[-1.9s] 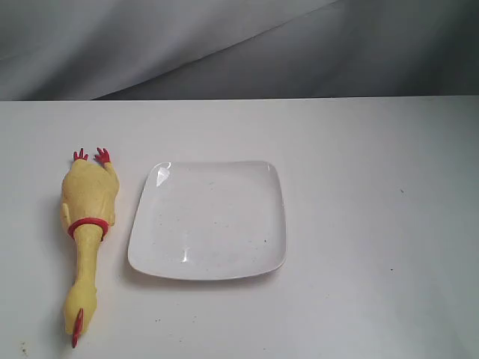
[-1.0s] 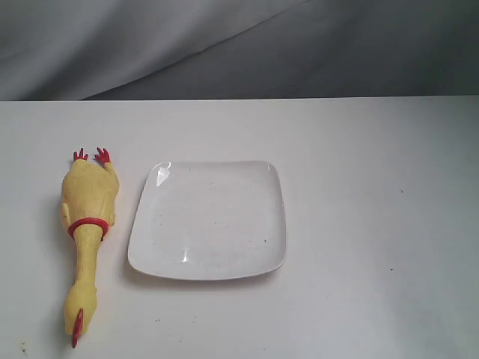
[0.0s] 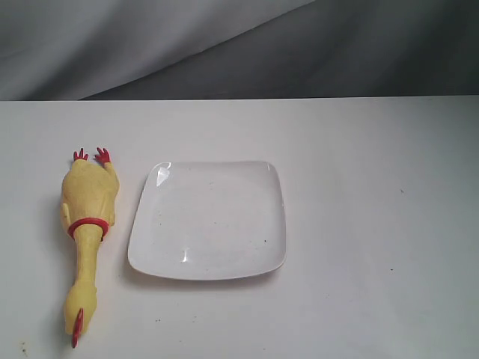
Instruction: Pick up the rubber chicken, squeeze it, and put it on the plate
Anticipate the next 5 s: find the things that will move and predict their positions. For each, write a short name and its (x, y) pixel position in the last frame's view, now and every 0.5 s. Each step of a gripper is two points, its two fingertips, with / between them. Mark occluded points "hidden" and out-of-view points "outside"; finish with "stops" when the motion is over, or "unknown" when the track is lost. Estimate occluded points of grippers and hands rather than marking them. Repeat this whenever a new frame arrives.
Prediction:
yellow rubber chicken: (87, 230) (87, 230) (87, 230) (87, 230) (87, 230) (134, 216) (194, 199) (244, 190) (211, 177) (196, 174) (200, 171)
robot's left gripper: outside outside outside outside outside outside outside outside (11, 228)/(9, 190) (146, 214)/(147, 164) (181, 176)/(183, 129)
robot's right gripper: outside (340, 82)/(340, 82) (136, 186)/(150, 174) (58, 253)/(93, 225) (67, 275)/(101, 250) (86, 248)/(93, 242) (157, 55)/(164, 48) (297, 203)/(302, 195) (253, 197)/(258, 190) (243, 193)/(249, 186) (240, 197)/(245, 191)

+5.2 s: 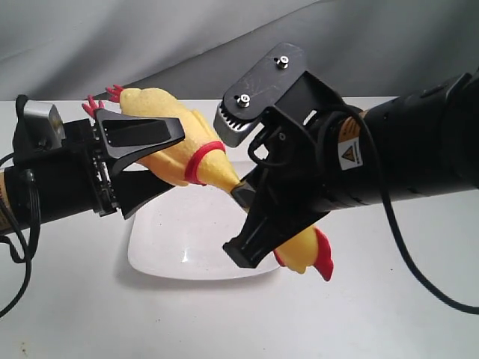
yellow rubber chicken: (204, 169) (201, 178) (201, 178) (202, 178) (200, 179) (199, 178) (200, 180) (200, 181) (201, 181) (204, 179) (238, 137)
robot's left gripper: (180, 173)/(183, 127) (166, 170)/(176, 130) (170, 163)/(179, 136) (169, 169)/(183, 127) (173, 167)/(181, 142) (174, 166)/(183, 139) (173, 176)/(185, 148) (176, 175)/(188, 144) (179, 170)/(186, 152) (177, 178)/(191, 141) (184, 203)/(193, 189)
robot's right gripper: (239, 197)/(244, 191) (229, 210)/(234, 204) (230, 213)/(234, 207) (230, 213)/(234, 207) (230, 215)/(235, 209) (231, 216)/(235, 210) (231, 216)/(235, 210) (231, 218)/(235, 212) (232, 219)/(236, 214) (232, 221)/(237, 215) (276, 151)/(281, 147)

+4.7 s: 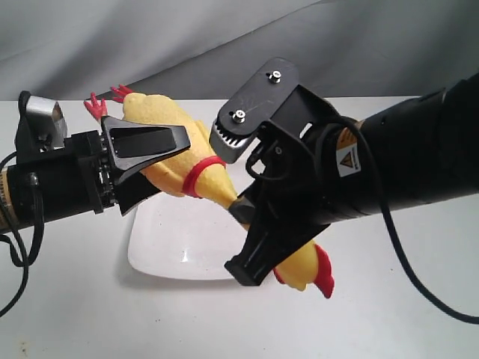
yellow rubber chicken: (205, 177) (260, 111) (217, 191) (215, 205) stops
robot's left gripper: (180, 174)/(190, 136) (169, 249)/(180, 256) (90, 253)/outside outside outside outside outside outside stops
robot's right gripper: (238, 214)/(243, 208) (290, 133)/(295, 129) (250, 203)/(253, 199) (250, 235)/(266, 216) (327, 118)/(328, 118) outside outside outside outside outside outside

